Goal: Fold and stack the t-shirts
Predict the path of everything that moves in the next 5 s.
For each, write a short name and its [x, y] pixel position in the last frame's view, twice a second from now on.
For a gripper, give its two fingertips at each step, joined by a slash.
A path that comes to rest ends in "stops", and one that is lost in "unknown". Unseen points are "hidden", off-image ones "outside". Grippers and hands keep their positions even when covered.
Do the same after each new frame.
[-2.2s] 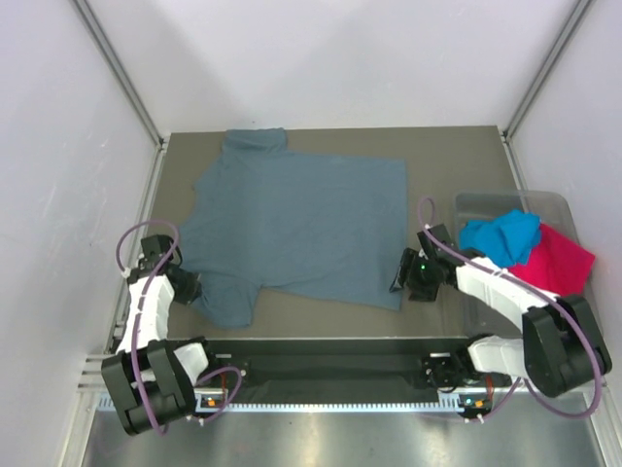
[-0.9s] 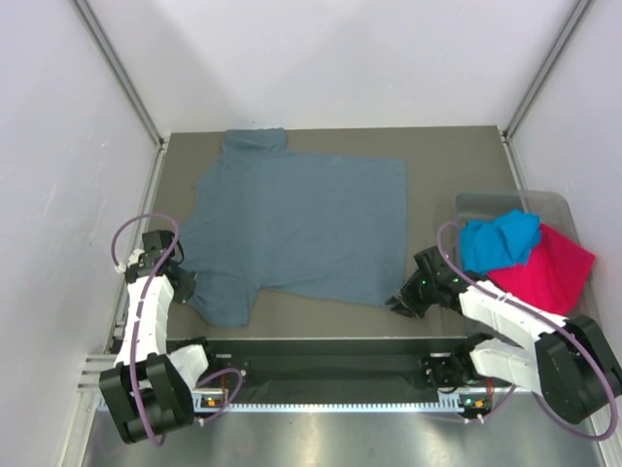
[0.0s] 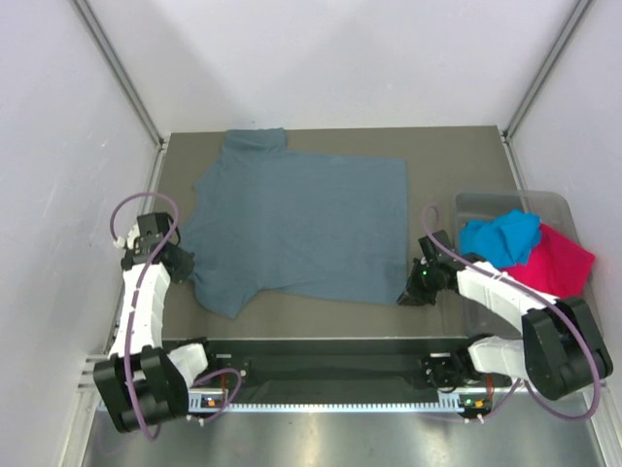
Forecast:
grey-blue t-shirt: [290, 225] [294, 217] [293, 207] [292, 200] stops
robot's left gripper: [190, 270]/[190, 270] [198, 234]/[198, 234] [198, 205]/[198, 205] [199, 196]/[199, 196] [195, 194]/[195, 194] [199, 194]/[199, 194] [202, 196]/[202, 196] [204, 198]/[211, 191] [178, 229]/[192, 215] [188, 259]/[199, 242] [194, 252]/[194, 252]
robot's right gripper: [400, 301]/[401, 301] [389, 279]/[389, 279] [389, 261]/[390, 261] [389, 240]/[390, 240] [383, 227]/[384, 227] [388, 223]/[389, 224] [392, 221]/[392, 221] [397, 211]/[402, 213] [402, 240]/[418, 246] [394, 240]/[408, 245] [396, 248]/[400, 249]

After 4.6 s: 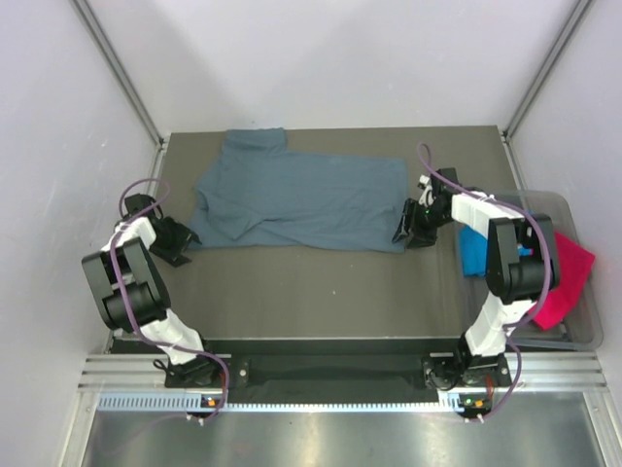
grey-blue t-shirt: [294, 197] [295, 198] [303, 203] [304, 203] [296, 210] [292, 214] stops
robot's left gripper: [190, 259]/[200, 244] [192, 252]/[192, 252] [182, 267]/[194, 246] [193, 257]/[201, 241] [184, 250]/[184, 250] [167, 272]/[173, 260] [192, 239]/[203, 223] [204, 241]/[213, 226] [209, 243]/[216, 232] [211, 243]/[215, 237] [186, 229]/[200, 214]
robot's right gripper: [393, 241]/[407, 246] [400, 250]/[400, 250] [411, 261]/[412, 261] [412, 261]/[412, 261] [412, 262]/[412, 262] [412, 269]/[421, 270] [403, 241]/[420, 241] [389, 226]/[402, 225] [390, 228]/[399, 227] stops

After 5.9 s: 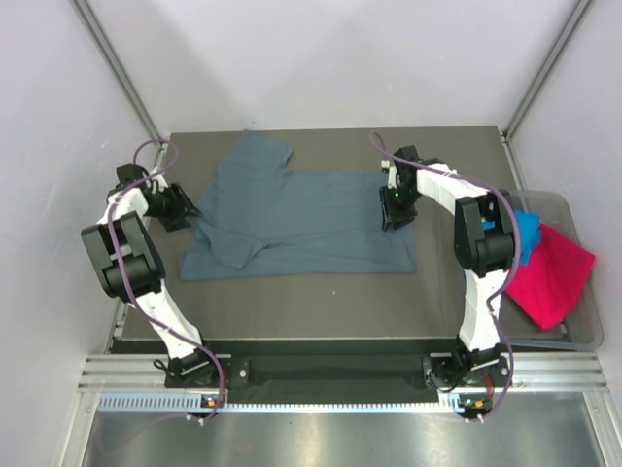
grey-blue t-shirt: [294, 216] [294, 216] [294, 216] [294, 216] [293, 218] [292, 228] [291, 237] [291, 234] [292, 229] [293, 225] [294, 222]
robot's left gripper: [191, 223]/[203, 214] [199, 227]/[204, 224] [203, 230]/[203, 230] [201, 228]/[201, 228] [194, 243]/[194, 243] [174, 278]/[174, 278] [176, 303]/[176, 303] [182, 283]/[182, 283] [191, 259]/[191, 259] [194, 245]/[194, 245] [197, 233]/[197, 233]
robot's right gripper: [385, 229]/[393, 229] [387, 228]/[395, 228] [387, 228]/[395, 228] [392, 229]/[393, 229] [405, 248]/[405, 248] [413, 286]/[413, 286] [412, 310]/[412, 310] [408, 293]/[409, 293] [406, 278]/[406, 278] [407, 261]/[407, 261] [404, 255]/[405, 255]

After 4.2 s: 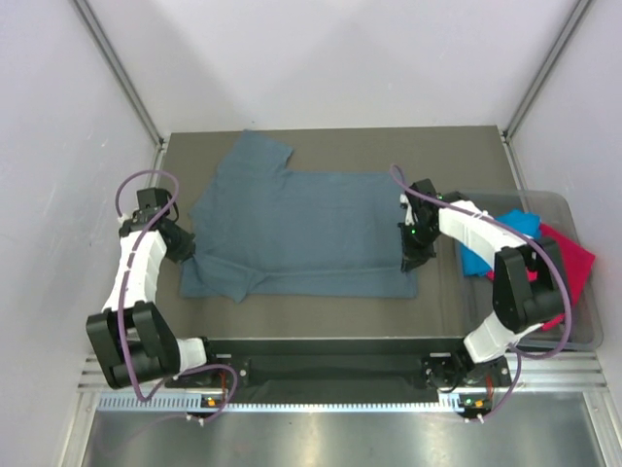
robot's left gripper: [192, 254]/[192, 254] [196, 242]/[196, 242] [198, 233]/[198, 233] [201, 230]/[201, 230] [202, 228]/[202, 228] [202, 224]/[202, 224] [174, 237]/[192, 218] [196, 250]/[215, 231] [200, 231]/[212, 220] [210, 228]/[210, 228] [216, 213]/[216, 213]
robot's right gripper: [405, 270]/[406, 270] [406, 259]/[407, 259] [405, 254]/[405, 254] [405, 251]/[405, 251] [405, 252]/[405, 252] [404, 250]/[405, 250] [400, 237]/[413, 239] [367, 263]/[381, 262] [373, 260]/[387, 259] stops

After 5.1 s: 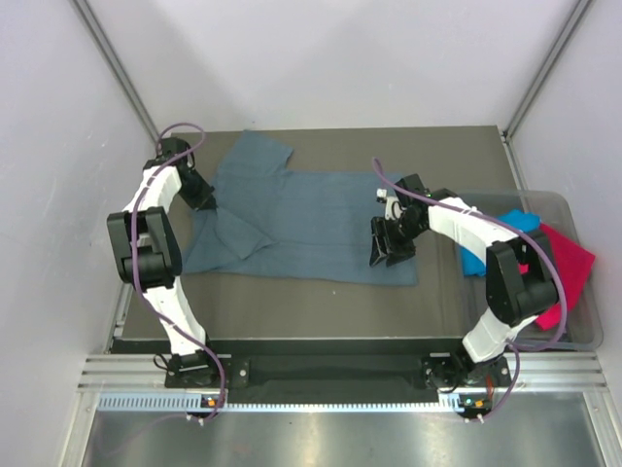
robot's left gripper: [216, 207]/[216, 207] [220, 206]/[220, 206] [224, 205]/[224, 205] [226, 205]/[226, 205] [198, 218]/[217, 208] [173, 271]/[186, 254] [183, 274]/[194, 256] [185, 270]/[188, 265] [182, 266]/[182, 266] [160, 277]/[171, 263] [214, 226]/[225, 212]
robot's right gripper: [372, 264]/[387, 264] [373, 264]/[388, 264] [373, 264]/[388, 264] [374, 267]/[388, 268] [372, 269]/[387, 269] [388, 284]/[402, 290] [401, 277]/[416, 288] [404, 277]/[412, 283] [411, 279]/[411, 279] [407, 279]/[422, 285] [387, 252]/[411, 254]

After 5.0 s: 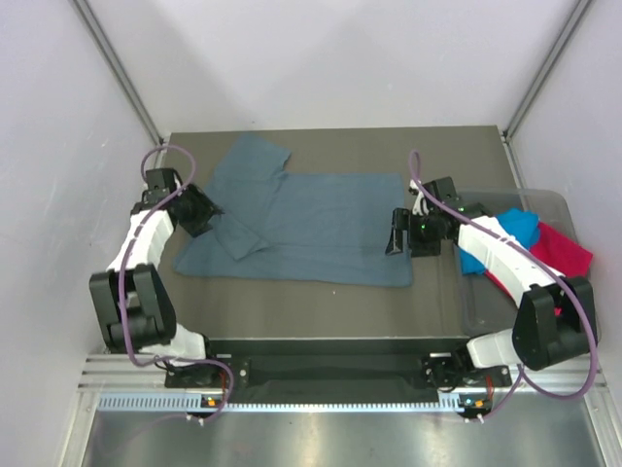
robot's left gripper: [212, 225]/[223, 212] [217, 238]/[229, 223] [214, 240]/[227, 226] [219, 234]/[229, 222] [253, 197]/[261, 184] [242, 199]/[254, 190] [177, 248]/[187, 235] [185, 243]/[191, 232] [189, 174]/[194, 165] [202, 176]/[207, 165] [205, 174]/[211, 162]
robot's right gripper: [388, 252]/[411, 254] [386, 253]/[409, 255] [388, 252]/[411, 254] [387, 253]/[410, 255] [385, 254]/[408, 256] [383, 253]/[406, 256] [384, 256]/[406, 259] [384, 260]/[404, 264] [388, 186]/[408, 191] [389, 161]/[404, 164] [393, 169]/[403, 172]

